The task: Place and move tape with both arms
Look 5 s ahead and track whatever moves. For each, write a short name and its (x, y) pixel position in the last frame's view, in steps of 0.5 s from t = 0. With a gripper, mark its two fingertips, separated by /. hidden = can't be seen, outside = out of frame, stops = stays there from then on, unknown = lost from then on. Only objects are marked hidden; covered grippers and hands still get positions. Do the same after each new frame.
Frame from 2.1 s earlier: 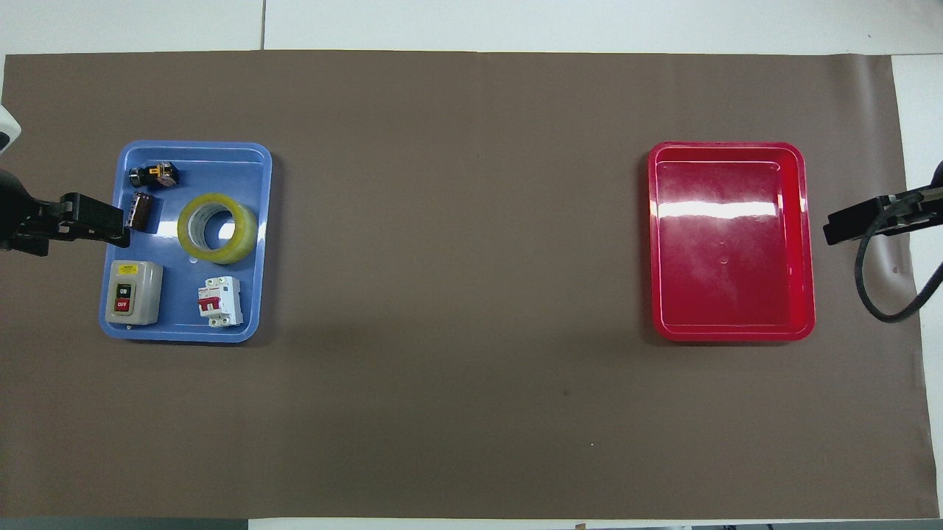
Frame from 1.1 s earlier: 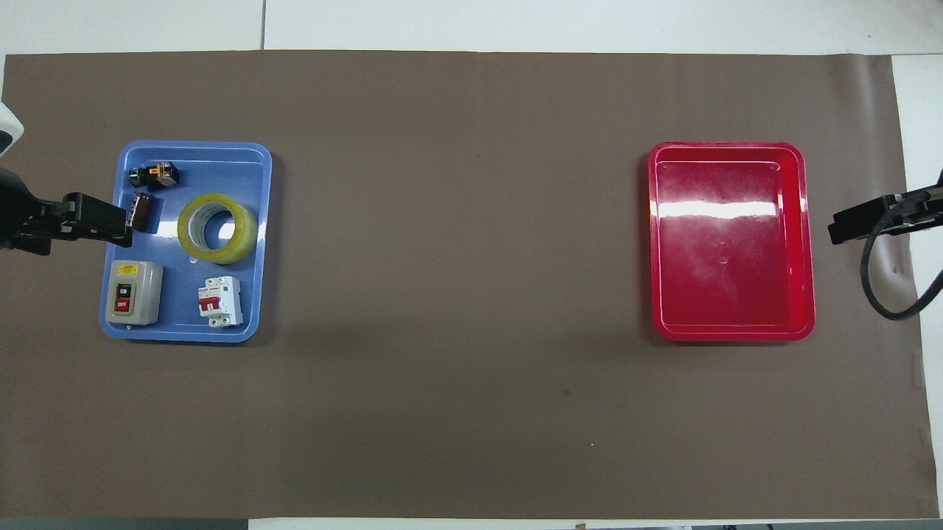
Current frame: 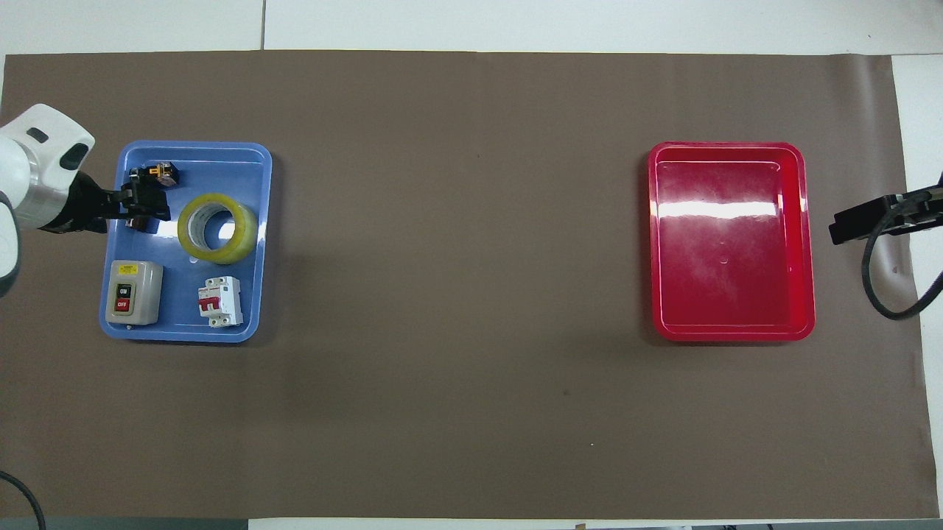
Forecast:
yellow tape roll: (217, 228) (217, 228) (217, 228) (215, 227) (242, 210) (353, 193) (441, 234) (432, 231) stops
robot's left gripper: (159, 210)/(99, 222) (187, 212)/(133, 224) (197, 215)/(145, 226) (195, 225)/(170, 231) (173, 208)/(160, 210) (351, 190)/(339, 195) (418, 236)/(407, 241) (356, 191)/(310, 215) (171, 206)/(100, 229) (132, 233)/(57, 251) (126, 234)/(49, 252)
robot's right gripper: (924, 218)/(840, 232) (924, 218)/(840, 232) (924, 218)/(840, 232) (924, 218)/(840, 232) (924, 218)/(840, 232) (924, 218)/(840, 232) (924, 218)/(840, 232) (924, 218)/(840, 232) (928, 219)/(844, 232) (925, 220)/(841, 233) (766, 215)/(685, 223)

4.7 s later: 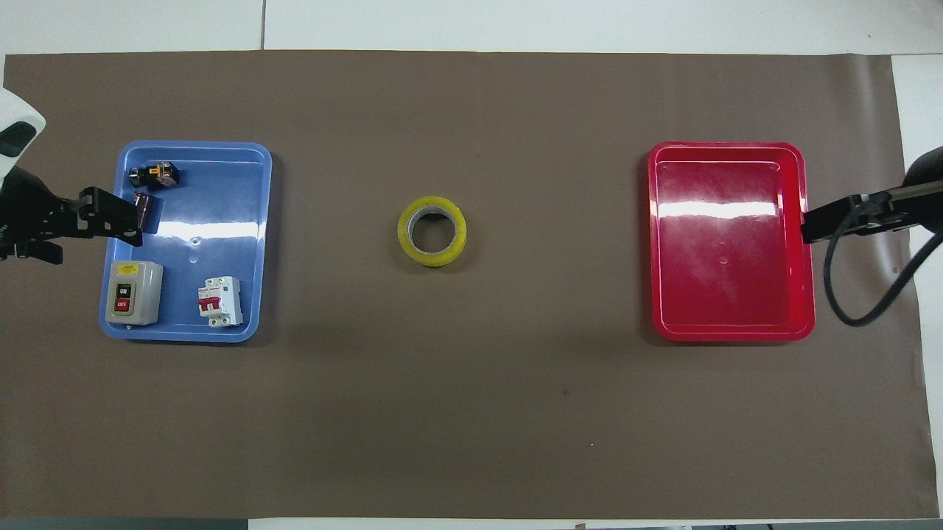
yellow tape roll: (432, 231) (432, 231) (432, 231) (432, 231) (432, 231) (441, 243) (509, 213) (640, 196) (726, 225) (741, 247) (735, 254)
robot's left gripper: (130, 235)/(54, 253) (124, 232)/(47, 250) (116, 230)/(39, 246) stops
robot's right gripper: (893, 219)/(809, 231) (679, 209)/(605, 209) (539, 226)/(478, 221) (489, 229)/(435, 231) (489, 238)/(439, 244) (475, 238)/(460, 242) (531, 204)/(518, 207) (685, 180)/(671, 185) (757, 208)/(746, 213) (767, 234)/(757, 239) (762, 237)/(747, 244)

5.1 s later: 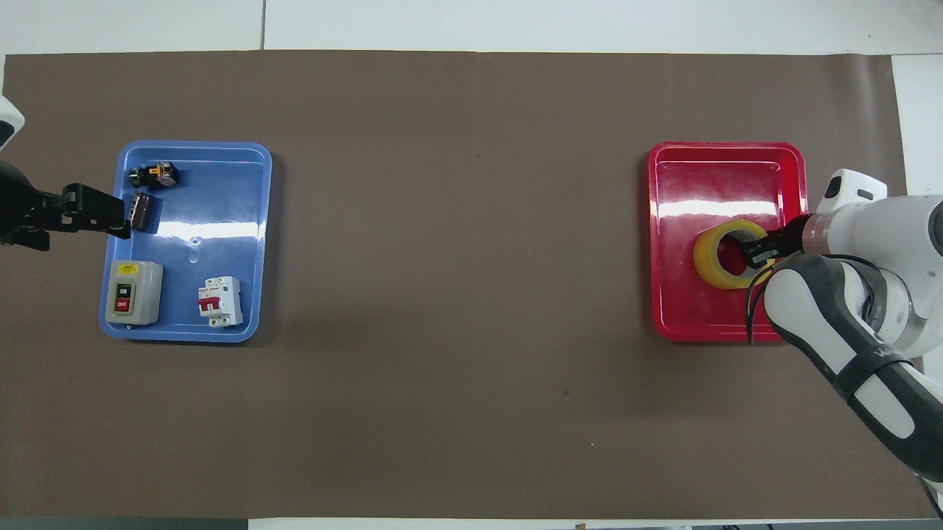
robot's right gripper: (767, 235)/(745, 246) (825, 221)/(770, 242) (888, 217)/(810, 226) outside/(905, 238) outside/(886, 247) outside/(884, 248) outside/(884, 248) outside/(884, 247) outside/(891, 242) outside/(889, 243) outside/(881, 244)

